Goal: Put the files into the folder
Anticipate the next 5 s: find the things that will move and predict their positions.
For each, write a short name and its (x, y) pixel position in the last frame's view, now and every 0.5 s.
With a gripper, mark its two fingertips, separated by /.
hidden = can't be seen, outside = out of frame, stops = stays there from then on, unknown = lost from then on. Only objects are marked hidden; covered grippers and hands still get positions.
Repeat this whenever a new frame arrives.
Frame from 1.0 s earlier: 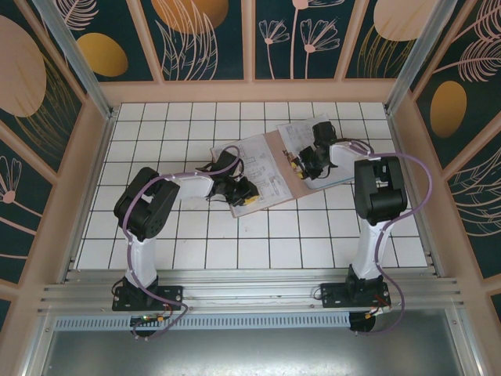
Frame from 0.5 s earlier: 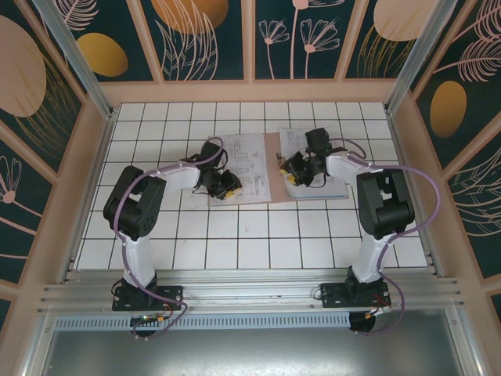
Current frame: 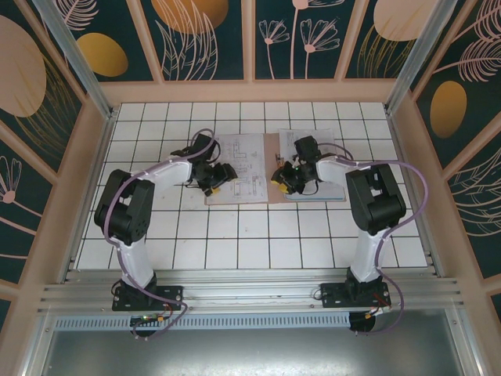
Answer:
pink folder with papers: (274, 167) (274, 167) (274, 167) (275, 167) (277, 165) (276, 162) (263, 159) (263, 158) (279, 155) (283, 164) (283, 164)
robot's left gripper: (219, 189)/(233, 179) (203, 185)/(218, 174) (202, 191)/(217, 180) (206, 190)/(218, 180) (213, 181)/(223, 171) (222, 172)/(222, 172) (207, 163)/(208, 163) (216, 152)/(220, 151) (267, 146)/(280, 142) (291, 165)/(303, 157) (239, 142)/(257, 129)
robot's right gripper: (273, 182)/(279, 188) (273, 185)/(279, 190) (273, 186)/(279, 190) (274, 186)/(280, 190) (276, 184)/(282, 189) (275, 182)/(283, 188) (303, 163)/(310, 171) (304, 175)/(310, 183) (307, 173)/(315, 181) (326, 136)/(343, 156) (338, 131)/(361, 147)

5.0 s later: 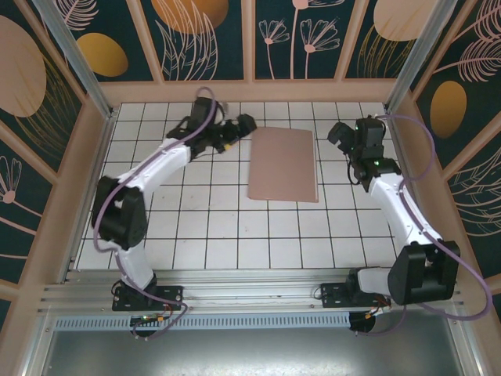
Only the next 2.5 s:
robot's left gripper: (237, 141)/(256, 128) (172, 156)/(199, 147) (156, 163)/(185, 156) (127, 171)/(155, 162) (126, 176)/(153, 167) (127, 175)/(154, 167)
robot's right gripper: (339, 131)/(362, 147) (337, 168)/(364, 175) (341, 170)/(367, 176) (344, 169)/(370, 175) stops

